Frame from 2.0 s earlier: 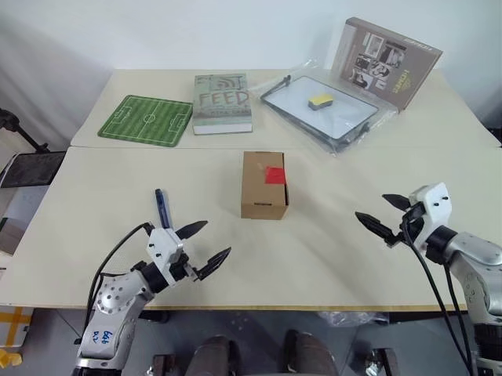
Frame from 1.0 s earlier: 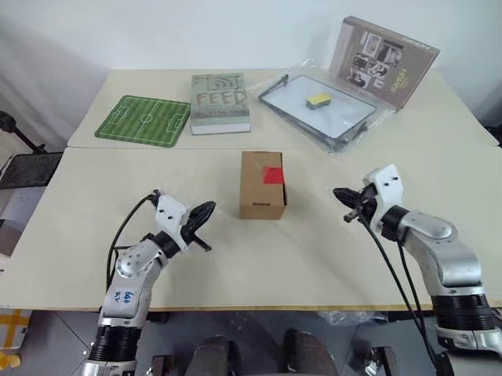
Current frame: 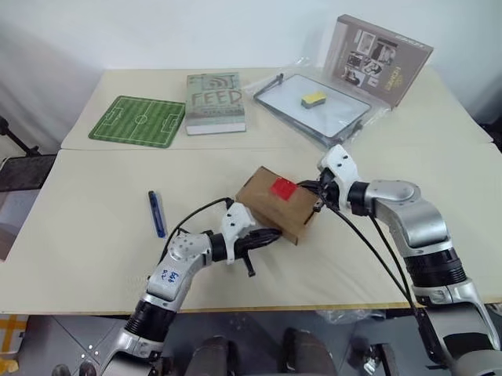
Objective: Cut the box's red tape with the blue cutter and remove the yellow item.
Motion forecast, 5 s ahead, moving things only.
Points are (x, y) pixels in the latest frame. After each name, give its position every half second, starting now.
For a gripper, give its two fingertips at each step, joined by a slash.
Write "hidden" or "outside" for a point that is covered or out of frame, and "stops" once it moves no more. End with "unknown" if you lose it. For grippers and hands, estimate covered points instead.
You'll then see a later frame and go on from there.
cardboard box with red tape: (278, 204) (283, 205) (289, 205) (294, 210) (305, 222) (315, 233) (322, 240) stops
blue cutter: (162, 212) (163, 211) (163, 209) (164, 208) (167, 207) (169, 205) stops
left gripper: (281, 231)/(282, 234) (273, 212)/(274, 216) (265, 194)/(266, 197) (262, 187)/(263, 190) (271, 196)/(273, 199) (281, 206)/(282, 209) (267, 204)/(270, 208) (217, 186)/(231, 196) (162, 178)/(196, 182) (147, 197)/(179, 193) (155, 207)/(181, 200)
right gripper: (298, 183)/(297, 186) (308, 199)/(307, 201) (317, 214)/(317, 216) (327, 227)/(326, 230) (341, 240)/(340, 243) (355, 253)/(355, 255) (382, 243)/(380, 247) (377, 177)/(366, 190) (333, 155)/(319, 180) (318, 161)/(307, 184) (321, 164)/(309, 187)

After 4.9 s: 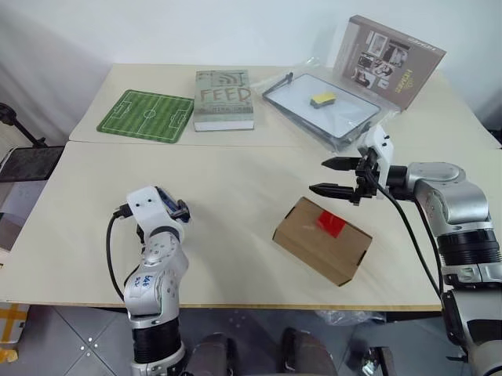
blue cutter: (171, 204) hidden hidden hidden hidden (189, 222) (205, 260) (211, 273) stops
left gripper: (154, 207)/(180, 200) (158, 206)/(185, 200) (161, 207)/(184, 203) (167, 210)/(173, 209) (171, 214)/(175, 213) (184, 225)/(189, 227) (197, 262)/(201, 267) (198, 275)/(200, 282) (199, 278)/(201, 285) stops
right gripper: (321, 164)/(309, 187) (321, 163)/(309, 186) (321, 162)/(308, 186) (321, 162)/(308, 186) (320, 162)/(307, 187) (312, 160)/(300, 188) (250, 203)/(247, 221) (230, 252)/(229, 260) (229, 261)/(228, 267) (218, 267)/(218, 273) (209, 272)/(209, 278)

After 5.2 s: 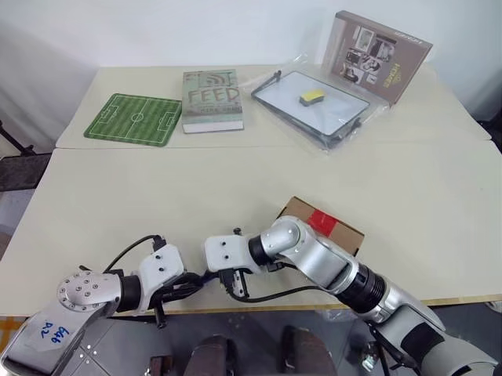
blue cutter: (214, 274) (220, 245) (235, 208) (236, 202) (237, 197) (241, 181) (261, 156) (309, 149) (337, 164) (344, 189) (347, 193)
left gripper: (202, 277)/(204, 284) (210, 246)/(213, 254) (225, 208)/(229, 216) (227, 202)/(230, 211) (227, 200)/(231, 207) (211, 190)/(227, 210) (223, 198)/(246, 229) (265, 197)/(284, 224) (289, 205)/(300, 221) (299, 229)/(302, 235) (302, 233)/(303, 236)
right gripper: (206, 273)/(206, 279) (240, 205)/(235, 212) (261, 174)/(247, 190) (250, 183)/(241, 195) (242, 191)/(238, 198) (246, 176)/(244, 181) (270, 151)/(269, 157) (319, 145)/(317, 150) (346, 161)/(344, 167) (352, 185)/(349, 192) (356, 190)/(353, 197)

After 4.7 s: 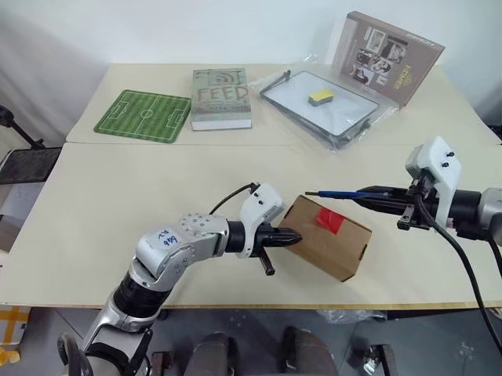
cardboard box with red tape: (322, 238) (322, 238) (322, 238) (323, 240) (325, 241) (326, 242) (328, 243) stops
blue cutter: (347, 194) (347, 193) (347, 197) (350, 200) (355, 202) (361, 206) (368, 211) (372, 216) (383, 233) (403, 209) (413, 200)
left gripper: (301, 234)/(302, 237) (303, 232)/(304, 235) (304, 231)/(304, 234) (304, 231)/(305, 234) (305, 231)/(305, 234) (305, 230)/(306, 233) (306, 230)/(306, 233) (309, 229)/(310, 232) (312, 227)/(312, 231) (312, 227)/(313, 230) (311, 223)/(312, 226)
right gripper: (355, 191)/(352, 197) (356, 189)/(353, 196) (356, 193)/(352, 201) (360, 197)/(356, 204) (365, 198)/(361, 206) (371, 203)/(367, 211) (378, 207)/(373, 216) (381, 212)/(376, 221) (392, 228)/(388, 237) (421, 206)/(416, 214) (430, 201)/(426, 206)

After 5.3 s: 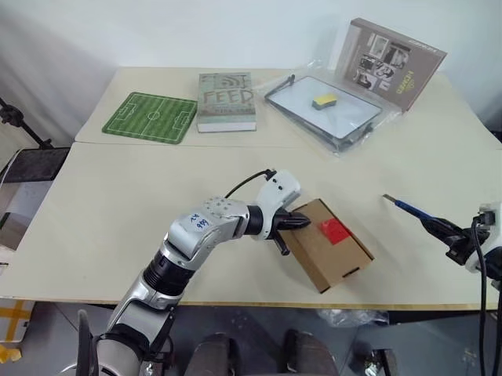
cardboard box with red tape: (326, 244) (317, 242) (321, 243) (316, 241) (306, 237) (306, 237) (306, 237) (305, 237) (308, 239) (311, 237) (313, 235)
blue cutter: (416, 212) (391, 226) (393, 228) (395, 229) (395, 229) (395, 229) (395, 229) (395, 229) (395, 229) (395, 231) (396, 232)
left gripper: (310, 219)/(311, 222) (281, 207)/(281, 210) (275, 236)/(275, 238) (274, 221)/(274, 224) (269, 204)/(270, 206) (298, 206)/(298, 209) (299, 219)/(299, 222) (297, 220)/(297, 223) (296, 222)/(296, 226) (298, 224)/(298, 227) (299, 225)/(299, 228)
right gripper: (424, 217)/(420, 220) (444, 205)/(412, 217) (369, 210)/(358, 219) (343, 212)/(342, 215) (345, 203)/(339, 210) (357, 208)/(334, 233) (352, 214)/(330, 238) (346, 213)/(325, 238) (348, 222)/(329, 251) (352, 221)/(332, 246) (355, 219)/(335, 242)

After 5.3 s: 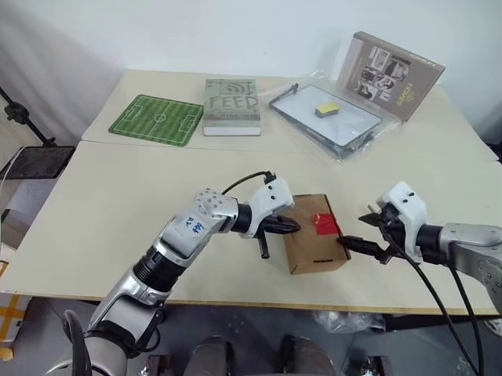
cardboard box with red tape: (315, 233) (325, 229) (345, 208) (332, 204) (312, 198) (306, 201) (306, 203) (304, 214) (303, 229) (299, 230) (297, 231)
left gripper: (300, 226)/(300, 229) (299, 232)/(299, 235) (289, 240)/(289, 243) (282, 219)/(282, 222) (278, 205)/(278, 208) (273, 202)/(273, 205) (289, 173)/(290, 175) (283, 210)/(283, 213) (279, 246)/(279, 249) (286, 218)/(286, 221) (290, 201)/(290, 204)
right gripper: (358, 218)/(336, 239) (368, 221)/(345, 237) (385, 224)/(360, 231) (371, 199)/(346, 211) (348, 176)/(324, 192) (367, 179)/(341, 195) (363, 197)/(337, 211) (351, 196)/(330, 211) (341, 197)/(323, 216) (348, 197)/(326, 218) (352, 197)/(328, 219)

